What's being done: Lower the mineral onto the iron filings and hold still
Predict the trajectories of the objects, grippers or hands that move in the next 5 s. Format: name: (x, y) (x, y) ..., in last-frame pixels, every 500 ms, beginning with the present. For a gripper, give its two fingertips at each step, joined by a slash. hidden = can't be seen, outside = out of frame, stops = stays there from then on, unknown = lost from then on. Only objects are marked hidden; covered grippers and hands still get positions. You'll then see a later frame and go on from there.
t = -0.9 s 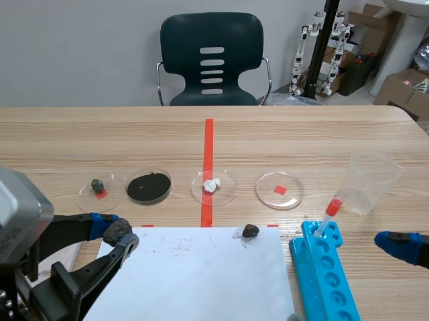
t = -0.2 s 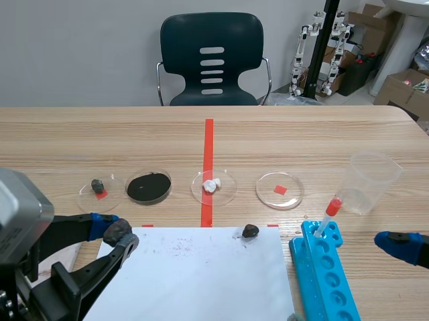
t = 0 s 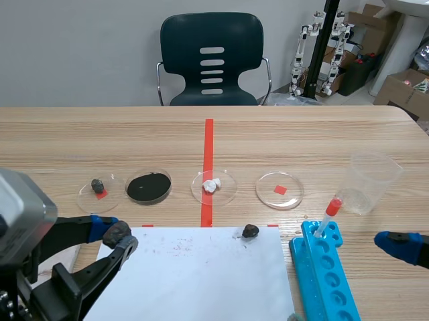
dark grey mineral: (117, 235) (123, 197) hidden hidden hidden hidden hidden hidden hidden (139, 169) (147, 253)
robot's left gripper: (124, 228)/(133, 237) (121, 192)/(131, 194) (157, 167)/(165, 166) (153, 175)/(160, 174) (146, 176)/(154, 175) (150, 181)/(157, 180) (149, 181)/(157, 181) (149, 181)/(157, 180) (131, 148)/(140, 147) (141, 151)/(150, 157) (156, 255)/(164, 269)

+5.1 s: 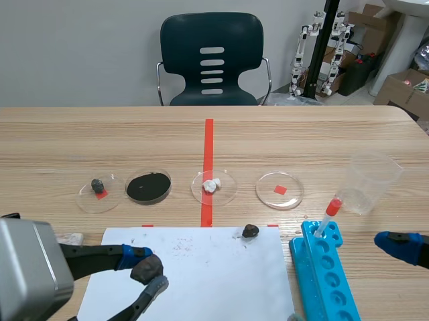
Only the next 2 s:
dark grey mineral: (147, 270) (146, 261) stops

